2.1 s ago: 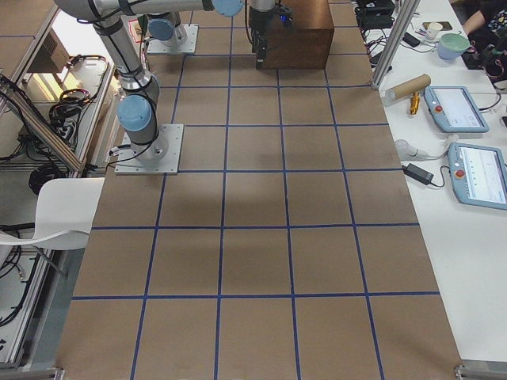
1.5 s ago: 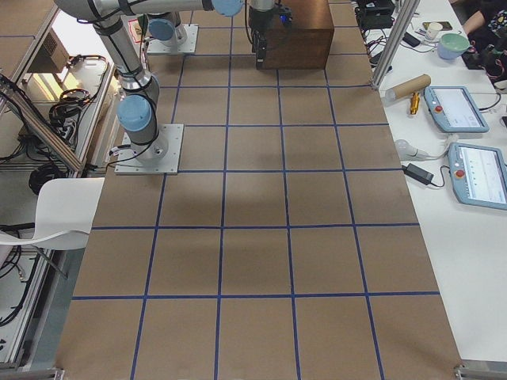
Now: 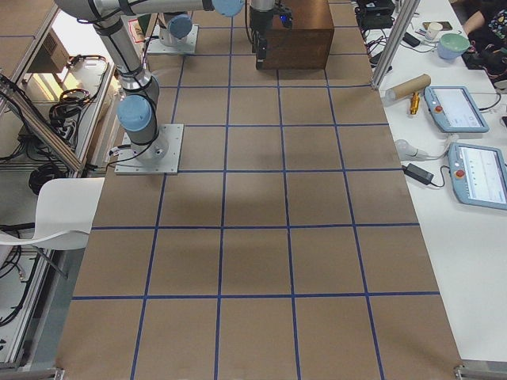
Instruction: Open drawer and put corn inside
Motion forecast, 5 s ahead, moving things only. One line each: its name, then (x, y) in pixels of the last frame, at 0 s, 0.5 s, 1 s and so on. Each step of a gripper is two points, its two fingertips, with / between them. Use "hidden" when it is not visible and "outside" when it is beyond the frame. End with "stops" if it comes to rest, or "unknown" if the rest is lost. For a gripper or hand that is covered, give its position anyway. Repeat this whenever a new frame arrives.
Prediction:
robot's left gripper: outside outside outside (283, 2)/(285, 4) (286, 5)/(287, 7) (286, 9)/(287, 11) (285, 13)/(286, 15) (285, 12)/(286, 14) (283, 9)/(285, 10) (281, 6)/(284, 7) (281, 4)/(283, 6)

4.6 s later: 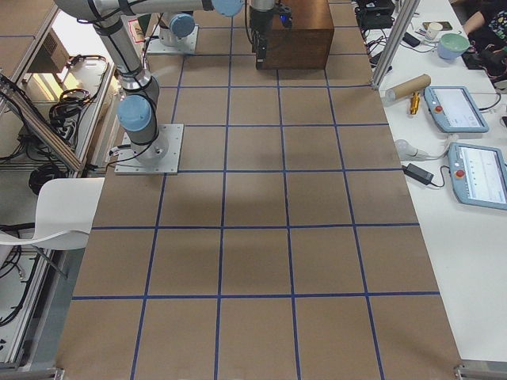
robot's left gripper: (281, 6)/(284, 7) (280, 4)/(283, 5) (279, 2)/(281, 3) outside/(280, 1) outside outside outside outside (272, 1)/(273, 8) stops

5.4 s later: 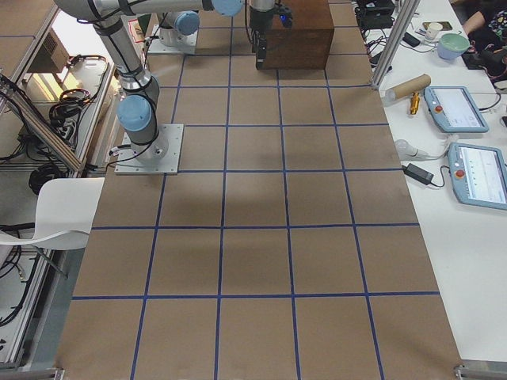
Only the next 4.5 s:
robot's left gripper: (272, 6)/(273, 10) (272, 6)/(273, 9) (274, 3)/(274, 5) outside outside outside outside outside outside outside

